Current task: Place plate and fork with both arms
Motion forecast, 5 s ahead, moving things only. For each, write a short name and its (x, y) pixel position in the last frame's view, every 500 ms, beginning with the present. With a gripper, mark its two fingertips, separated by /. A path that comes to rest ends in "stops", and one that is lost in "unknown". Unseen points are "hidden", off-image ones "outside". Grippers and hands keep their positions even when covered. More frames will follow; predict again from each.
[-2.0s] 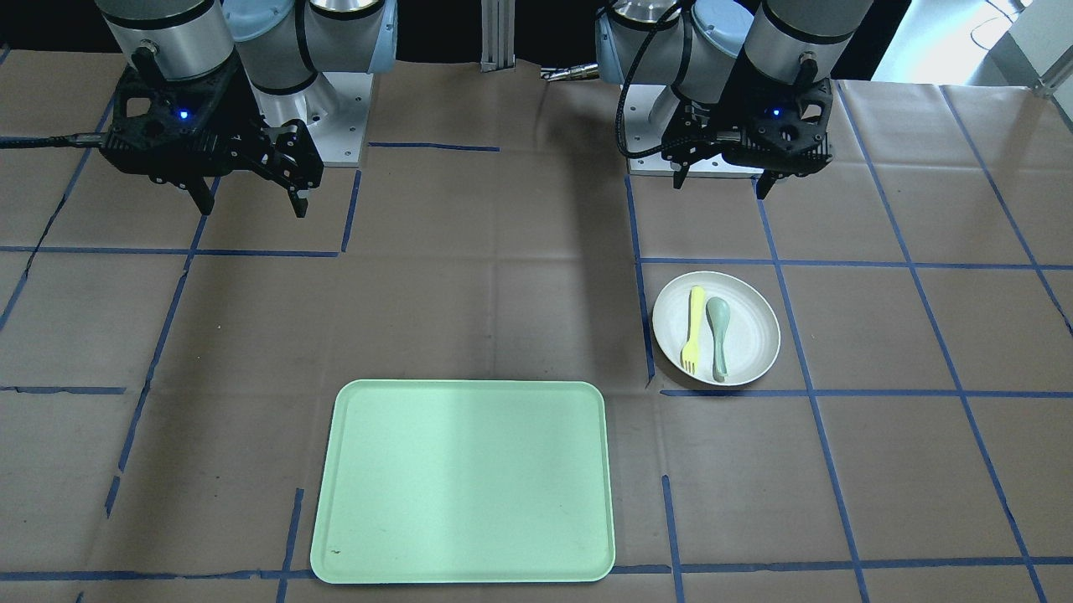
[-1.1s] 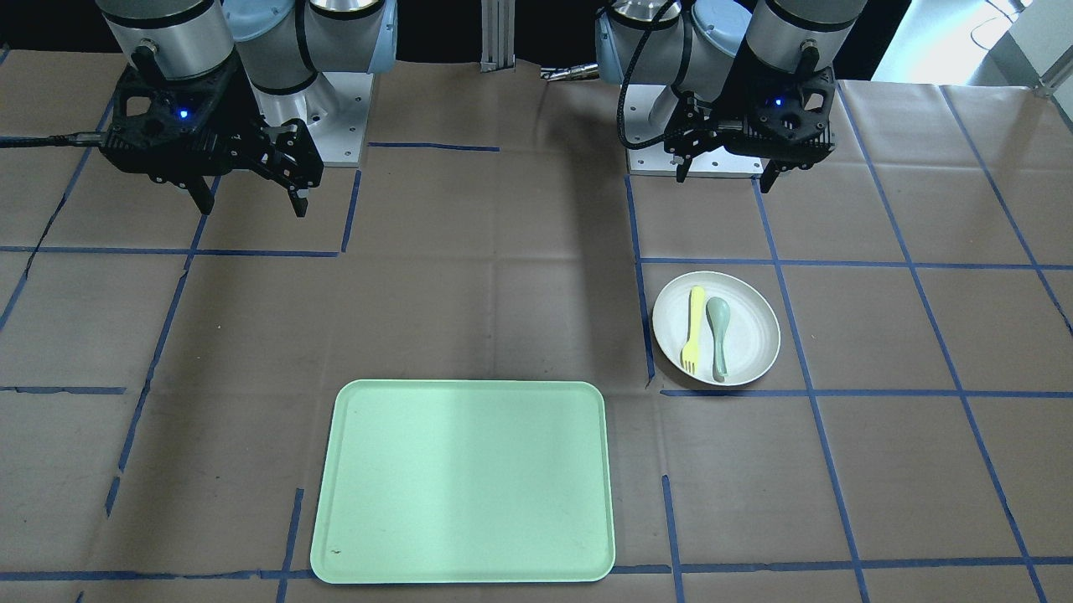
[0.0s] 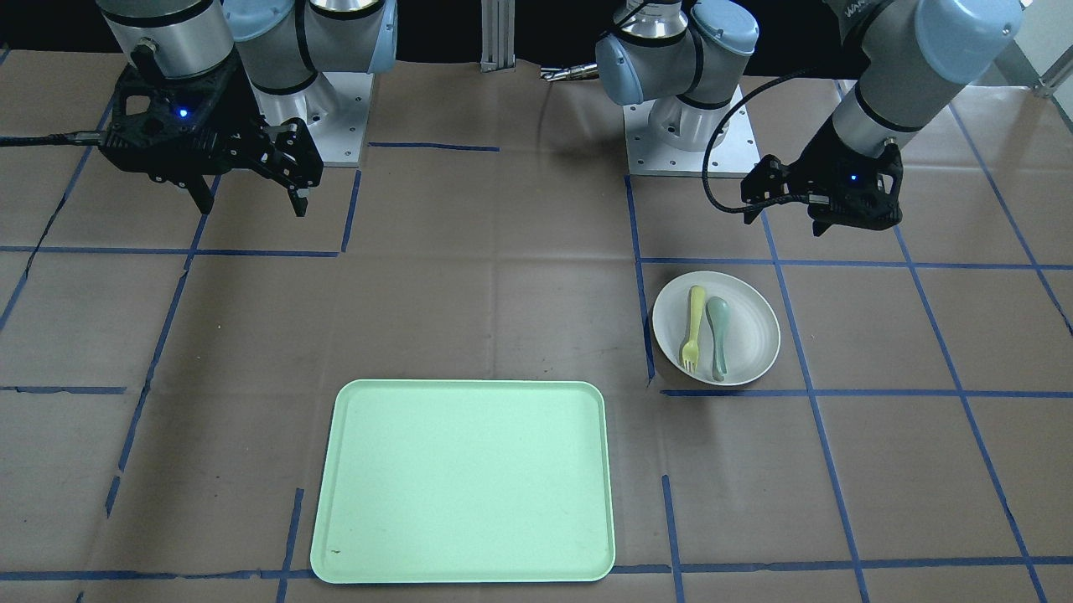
white round plate: (716, 328) (716, 328) (716, 328) (716, 328) (716, 328) (716, 328) (713, 330) (705, 337) (698, 344) (653, 369) (594, 402)
yellow plastic fork: (692, 328) (692, 328) (692, 328) (692, 328) (692, 328) (692, 328) (690, 331) (682, 339) (674, 347) (629, 373) (570, 405)
grey-green spoon: (719, 335) (719, 335) (719, 335) (719, 335) (719, 335) (719, 335) (716, 337) (708, 344) (699, 350) (655, 376) (597, 409)
robot's left gripper: (810, 231)/(747, 219) (804, 269)/(748, 254) (810, 314)/(760, 295) (801, 341)/(756, 322) (796, 348)/(754, 329) (785, 348)/(754, 335) (774, 346)/(760, 340) (768, 344)/(767, 343) (757, 351)/(756, 350) (716, 372)/(715, 371) (639, 433)/(637, 432)

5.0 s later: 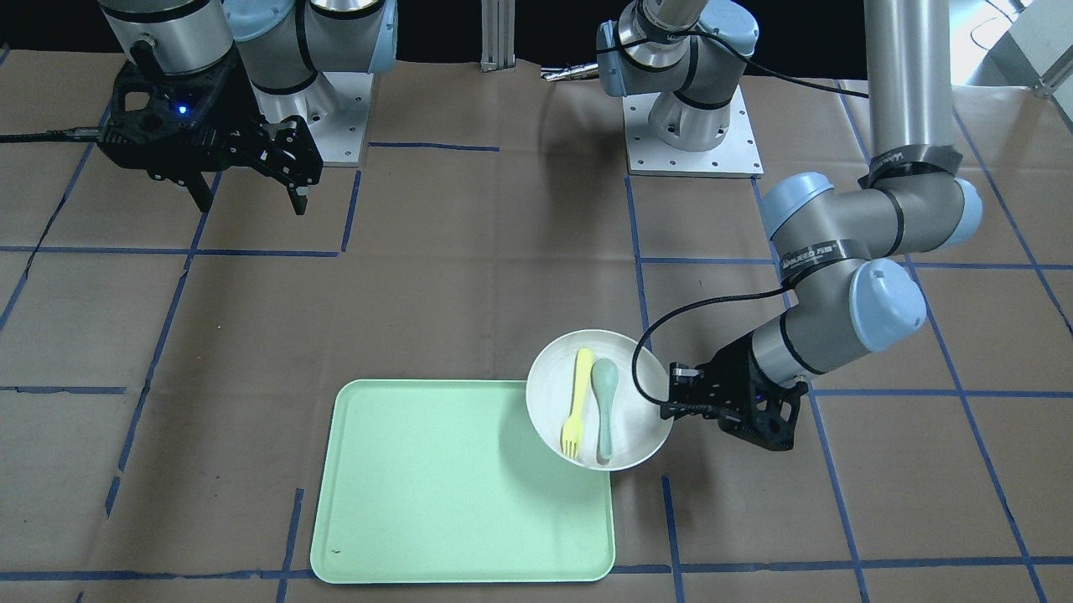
white round plate: (600, 399) (497, 449) (477, 466) (470, 478) stops
yellow plastic fork: (577, 402) (475, 451) (457, 467) (451, 478) stops
grey-green spoon: (604, 405) (503, 457) (484, 474) (478, 485) stops
robot's left gripper: (646, 428)/(644, 428) (560, 471)/(558, 471) (540, 489)/(538, 489) (536, 501)/(534, 500) (537, 502)/(534, 501) (544, 503)/(527, 496) (593, 472)/(534, 449) (670, 304)/(598, 284) (710, 154)/(637, 141) (738, 160)/(663, 151) (740, 179)/(664, 171)
robot's right gripper: (300, 212)/(214, 208) (300, 211)/(213, 208) (300, 211)/(213, 208) (300, 212)/(213, 208) (300, 212)/(214, 208) (300, 211)/(214, 208) (299, 211)/(212, 208) (296, 209)/(208, 207) (307, 238)/(215, 237) (396, 317)/(306, 317) (436, 378)/(352, 374)

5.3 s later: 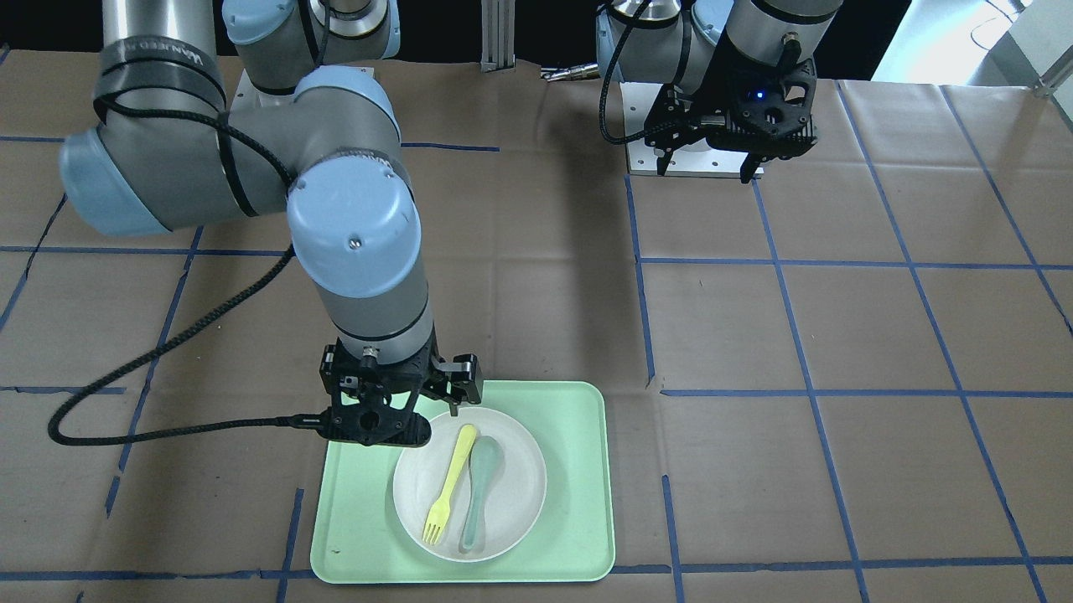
robot's right gripper: (450, 406)/(371, 399) (479, 456)/(409, 447) (480, 480)/(417, 472) (470, 483)/(430, 477) (466, 486)/(435, 481) (463, 489)/(432, 485) (460, 489)/(434, 485) (460, 489)/(435, 486) (454, 489)/(441, 487) stops

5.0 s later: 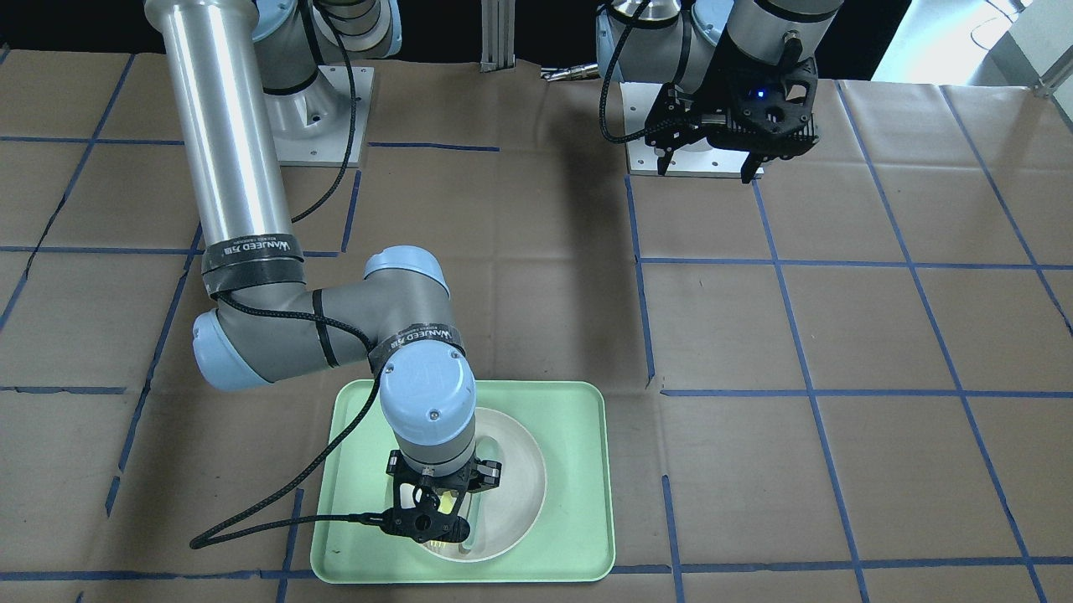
yellow plastic fork: (448, 486) (411, 473) (374, 460) (355, 458) (359, 471) stops
robot's right gripper: (453, 485)/(442, 484) (440, 465)/(429, 463) (387, 456)/(376, 455) (359, 462)/(348, 461) (365, 475)/(354, 474) (372, 480)/(337, 478) (370, 441)/(297, 440) (302, 344)/(219, 346) (281, 225)/(192, 222) (305, 207)/(218, 205) (306, 215)/(221, 212)

